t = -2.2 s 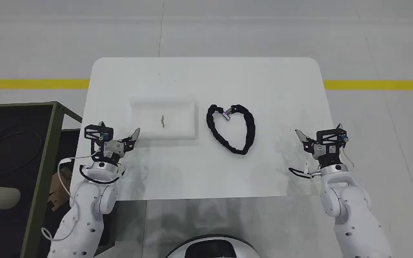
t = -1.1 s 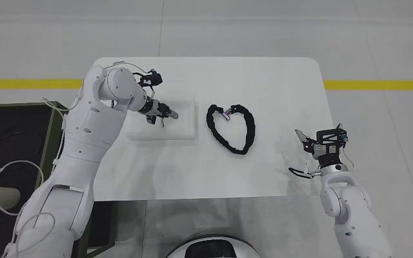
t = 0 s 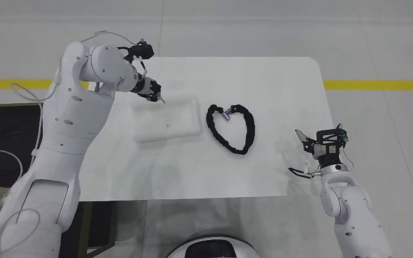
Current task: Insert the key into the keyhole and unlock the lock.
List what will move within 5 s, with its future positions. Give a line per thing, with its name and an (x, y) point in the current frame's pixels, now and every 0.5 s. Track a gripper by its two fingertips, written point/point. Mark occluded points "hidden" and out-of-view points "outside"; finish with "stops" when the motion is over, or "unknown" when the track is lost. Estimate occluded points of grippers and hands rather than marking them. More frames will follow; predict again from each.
silver key: (161, 99) (150, 81) stops
black chain lock: (232, 127) (232, 127) (232, 127) (232, 127) (232, 127) (231, 127) (231, 125) (230, 124) (236, 110) (241, 112) (241, 110)
robot's left gripper: (160, 94)/(160, 94) (144, 78)/(144, 78) stops
robot's right gripper: (295, 131)/(337, 125) (295, 131)/(337, 125) (290, 130)/(332, 124) (213, 124)/(244, 106) (210, 123)/(242, 106) (204, 141)/(216, 105) (216, 121)/(222, 91) (216, 106)/(216, 105) (237, 90)/(237, 90) (243, 93)/(244, 92) (245, 92)/(245, 91)

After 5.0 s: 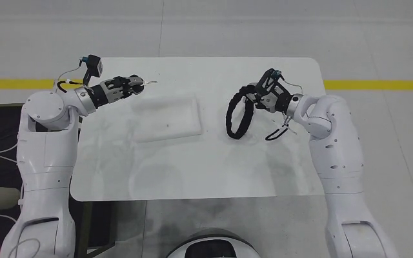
black chain lock: (241, 110) (233, 114) (231, 114) (231, 115) (230, 115) (230, 115) (230, 114) (230, 114) (230, 114) (231, 115) (240, 131)
robot's right gripper: (245, 92)/(245, 91) (242, 106)/(252, 93) (246, 101)/(246, 101) (233, 129)/(251, 96) (224, 125)/(226, 87) (224, 125)/(226, 87) (211, 157)/(215, 120) (234, 153)/(236, 129) (230, 155)/(231, 125) (230, 143)/(230, 136) (234, 144)/(234, 143)

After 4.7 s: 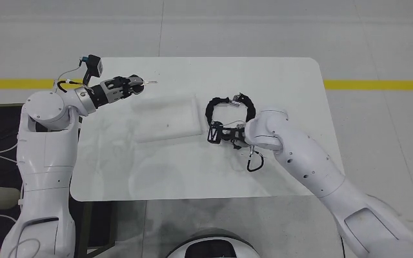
black chain lock: (231, 116) (246, 141) (254, 154) (256, 158) (257, 158) (256, 156) (257, 156) (251, 147) (240, 133) (233, 114) (251, 112)
robot's right gripper: (230, 140)/(230, 139) (250, 157)/(250, 156) (266, 169)/(267, 146) (250, 161)/(250, 124) (237, 149)/(237, 135) (236, 142)/(237, 127) (244, 148)/(244, 134) (243, 128)/(243, 128) (240, 127)/(240, 126) (246, 107)/(246, 107) (257, 106)/(257, 106)

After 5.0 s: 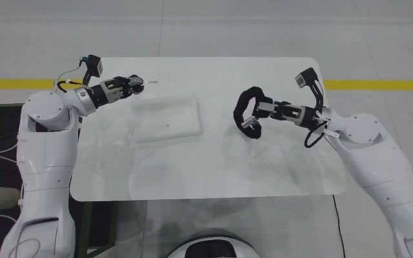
silver key: (148, 83) (148, 83) (148, 83) (148, 83) (148, 83) (151, 82) (196, 98) (203, 102) (210, 107) (215, 110) (217, 111)
black chain lock: (251, 112) (258, 99) (252, 104) (247, 108) (255, 104) (248, 107) (245, 118) (249, 112) (252, 106) stops
robot's left gripper: (143, 80)/(143, 79) (143, 80)/(143, 79) (143, 80)/(143, 79) (143, 80)/(143, 79) (143, 80)/(143, 79) (145, 80)/(145, 79) (191, 96)/(191, 96) (192, 98)/(192, 98) (201, 102)/(201, 102) (209, 108)/(209, 108) (210, 108)/(210, 108)
robot's right gripper: (257, 106)/(257, 106) (267, 94)/(267, 95) (270, 93)/(270, 94) (256, 115)/(255, 115) (260, 102)/(259, 102) (261, 104)/(260, 104) (253, 107)/(252, 107) (252, 109)/(251, 109) (259, 100)/(259, 100) (260, 98)/(260, 98) (256, 99)/(255, 99)

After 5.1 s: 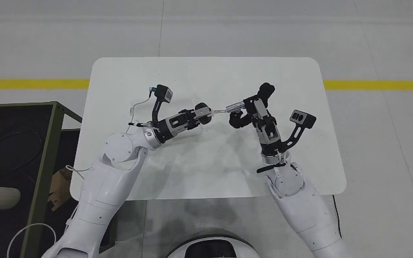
silver key: (217, 112) (216, 109) (210, 103) (213, 103) (217, 107) (219, 108) (220, 109) (219, 110) (217, 110) (213, 110) (208, 104)
robot's left gripper: (211, 109)/(211, 109) (209, 106)/(209, 106) (208, 105)/(208, 105) (205, 102)/(205, 102) (211, 107)/(211, 107) (212, 107)/(212, 107) (212, 108)/(212, 107) (213, 108)/(213, 108) (211, 104)/(211, 104) (216, 108)/(216, 108) (208, 107)/(208, 107)

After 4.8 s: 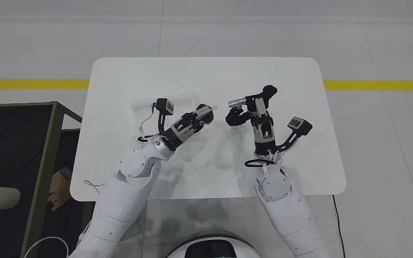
silver key: (210, 110) (203, 97) (198, 91) (201, 101) (208, 118) (206, 126) (205, 131) (204, 132) (203, 130) stops
black chain lock: (250, 106) (254, 105) (258, 104) (262, 102) (262, 102) (248, 108) (252, 111) (250, 113) (244, 115) (238, 118) (235, 118)
robot's left gripper: (210, 107)/(210, 107) (201, 95)/(201, 94) (204, 99)/(204, 99) (205, 106)/(206, 106) (208, 116)/(208, 117) (207, 127)/(207, 128) (207, 134)/(207, 134) (207, 132)/(208, 132) (208, 130)/(208, 130) (203, 130)/(204, 130) (204, 130)/(204, 130)
robot's right gripper: (257, 97)/(257, 97) (262, 95)/(262, 95) (267, 93)/(266, 93) (276, 89)/(275, 89) (272, 91)/(271, 91) (252, 102)/(251, 102) (255, 104)/(254, 104) (255, 103)/(254, 103) (250, 106)/(249, 106) (242, 110)/(242, 110) (240, 111)/(240, 111)

